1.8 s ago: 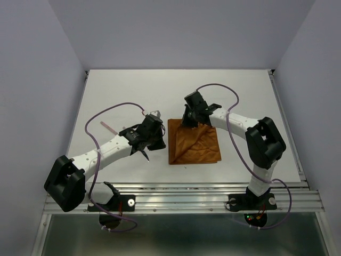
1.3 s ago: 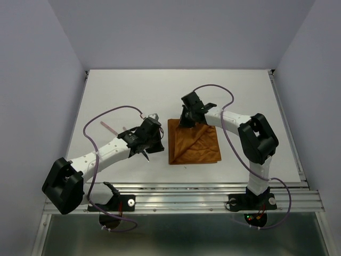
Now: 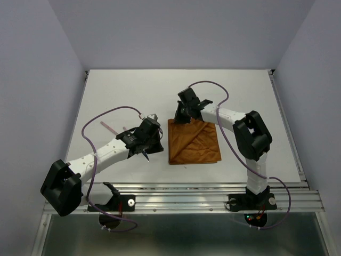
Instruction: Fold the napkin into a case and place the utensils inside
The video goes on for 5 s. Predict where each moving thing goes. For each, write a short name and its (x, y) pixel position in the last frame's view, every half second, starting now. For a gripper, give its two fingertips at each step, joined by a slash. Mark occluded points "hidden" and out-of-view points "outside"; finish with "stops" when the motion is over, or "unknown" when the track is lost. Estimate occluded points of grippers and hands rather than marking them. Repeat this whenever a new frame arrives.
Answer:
robot's left gripper: (162, 149)/(162, 149) (162, 150)/(162, 150) (172, 142)/(172, 142) (177, 152)/(177, 152) (174, 153)/(174, 153) (174, 153)/(174, 153) (177, 147)/(177, 147) (176, 152)/(176, 152) (178, 150)/(178, 150) (176, 158)/(176, 158) (176, 155)/(176, 155)
robot's right gripper: (174, 121)/(174, 121) (172, 119)/(178, 121) (202, 118)/(202, 118) (207, 128)/(207, 128) (206, 124)/(206, 124) (206, 123)/(206, 123) (209, 118)/(209, 118) (210, 120)/(210, 120) (203, 125)/(203, 125) (195, 137)/(195, 137) (192, 133)/(192, 133)

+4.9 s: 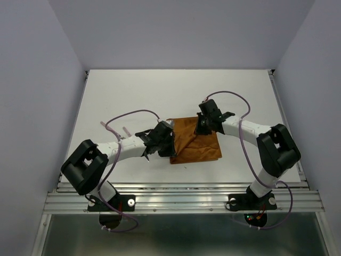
brown cloth napkin: (194, 140) (194, 140) (194, 140) (194, 140) (194, 140) (194, 140) (194, 140) (194, 140) (194, 142) (196, 145) (197, 146)
robot's left gripper: (176, 155)/(176, 155) (175, 156)/(175, 156) (181, 146)/(181, 146) (183, 148)/(183, 148) (181, 144)/(181, 144) (172, 138)/(172, 138) (146, 129)/(149, 128) (137, 132)/(142, 130) (143, 139)/(153, 135) (160, 144)/(170, 139) (170, 143)/(179, 138)
robot's right gripper: (194, 133)/(194, 133) (188, 143)/(188, 143) (197, 124)/(198, 124) (205, 123)/(205, 123) (206, 118)/(207, 118) (199, 122)/(200, 122) (173, 139)/(180, 138) (169, 149)/(176, 146) (177, 153)/(177, 153) (184, 160)/(184, 160) (185, 158)/(185, 158)

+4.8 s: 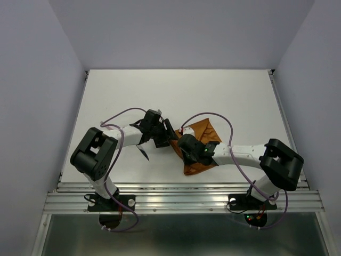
brown cloth napkin: (197, 146) (198, 147) (197, 147) (197, 148) (197, 148) (196, 148) (184, 145) (154, 137) (128, 130) (122, 127) (128, 128)
robot's left gripper: (169, 144)/(178, 138) (172, 142)/(178, 138) (176, 141)/(176, 141) (174, 140)/(174, 140) (174, 140)/(174, 140) (174, 140)/(174, 140) (171, 130)/(171, 130) (141, 110)/(141, 110) (116, 102)/(116, 102) (111, 98)/(111, 98) (132, 102)/(132, 102)
robot's right gripper: (184, 159)/(184, 159) (185, 157)/(185, 157) (183, 160)/(190, 158) (180, 165)/(190, 160) (177, 165)/(183, 161) (181, 164)/(182, 164) (171, 155)/(171, 155) (141, 140)/(141, 140) (119, 134)/(119, 134) (113, 132)/(113, 132) (135, 134)/(135, 134)

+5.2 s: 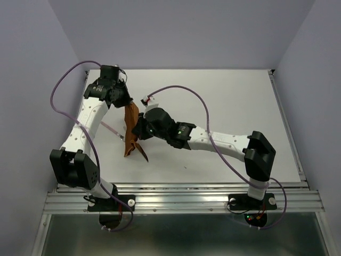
brown cloth napkin: (132, 129) (105, 128) (135, 131) (170, 143) (177, 144) (179, 138) (183, 132) stops
robot's left gripper: (130, 102)/(130, 102) (99, 100)/(99, 100) (139, 104)/(139, 104) (188, 124)/(188, 124) (195, 128)/(195, 128) (190, 115)/(190, 115) (192, 112)/(195, 112) (190, 106)/(203, 104) (178, 94)/(188, 91) (149, 117)/(158, 114) (146, 123)/(156, 120)
robot's right gripper: (131, 132)/(131, 132) (104, 135)/(104, 135) (142, 137)/(142, 137) (188, 151)/(188, 151) (196, 154)/(196, 154) (194, 163)/(205, 165) (208, 161)/(218, 164) (211, 161)/(220, 165) (217, 134)/(224, 137) (202, 124)/(210, 126) (208, 137)/(208, 137)

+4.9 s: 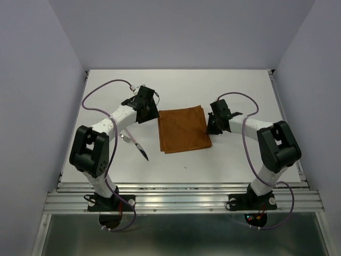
brown cloth napkin: (184, 130) (187, 134) (190, 138) (191, 139) (192, 139) (193, 139) (194, 138) (195, 138) (195, 138) (195, 139) (194, 144)
robot's left gripper: (147, 120)/(156, 116) (146, 130)/(156, 126) (162, 121)/(164, 121) (169, 122)/(170, 121) (169, 122)/(170, 121) (170, 122)/(170, 122) (168, 134)/(169, 134) (173, 111)/(174, 111) (177, 117)/(177, 117) (176, 118)/(176, 118) (167, 127)/(170, 127)
robot's right gripper: (207, 132)/(207, 132) (210, 143)/(216, 145) (212, 124)/(217, 126) (214, 123)/(217, 124) (216, 122)/(223, 124) (218, 123)/(218, 123) (215, 118)/(219, 119) (219, 117)/(221, 118) (216, 156)/(216, 156) (219, 157)/(219, 157) (215, 142)/(215, 142)

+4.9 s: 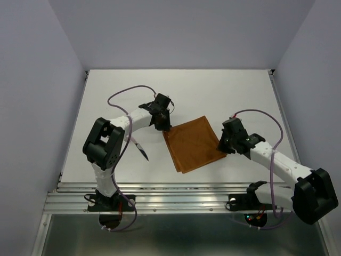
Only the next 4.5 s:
robot's left gripper: (168, 129)/(169, 129) (142, 114)/(149, 112) (121, 123)/(128, 119) (120, 128)/(127, 124) (121, 133)/(128, 129) (132, 135)/(139, 131) (138, 134)/(147, 127) (134, 136)/(143, 129) (132, 138)/(142, 131) (132, 139)/(141, 132)
robot's right gripper: (217, 148)/(217, 148) (182, 138)/(189, 136) (166, 137)/(176, 133) (162, 134)/(170, 130) (164, 133)/(164, 133) (163, 132)/(163, 132) (160, 138)/(168, 137) (171, 130)/(183, 127) (166, 147)/(177, 139) (162, 143)/(173, 135)

